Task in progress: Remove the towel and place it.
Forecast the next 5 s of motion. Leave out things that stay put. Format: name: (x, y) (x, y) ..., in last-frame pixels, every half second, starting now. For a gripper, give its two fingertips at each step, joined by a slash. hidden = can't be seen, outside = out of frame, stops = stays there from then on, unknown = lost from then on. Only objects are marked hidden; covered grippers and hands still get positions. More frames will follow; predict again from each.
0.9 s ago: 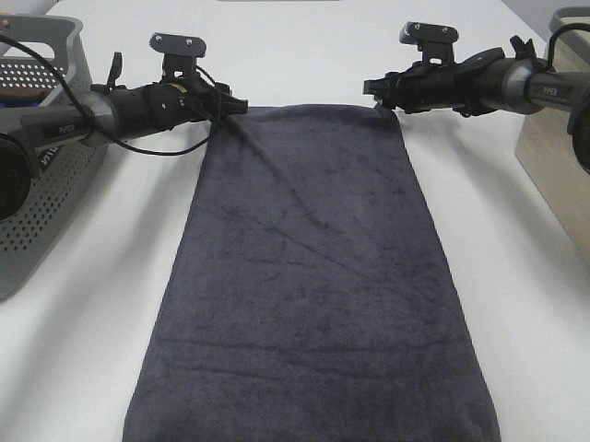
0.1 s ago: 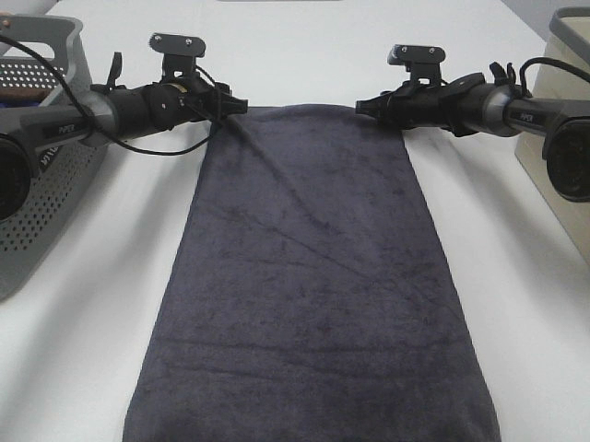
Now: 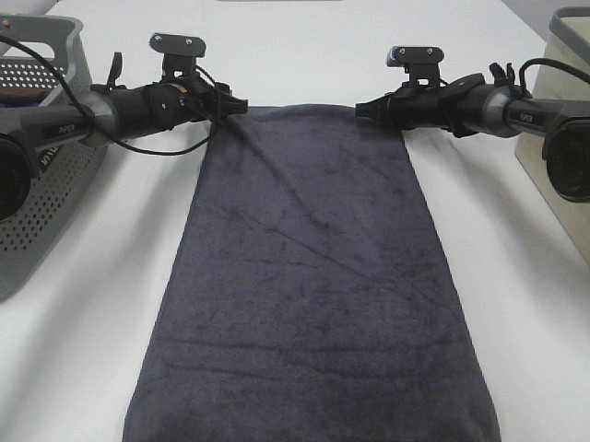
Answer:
left gripper: (246, 104)/(244, 110) (246, 102)/(244, 109) (246, 101)/(244, 108) (247, 88)/(244, 96) (239, 63)/(232, 75) outside outside outside outside outside outside
right gripper: (357, 108)/(359, 114) (359, 101)/(361, 108) (361, 95)/(363, 101) (358, 57)/(361, 64) (361, 31)/(364, 41) outside outside outside outside outside outside

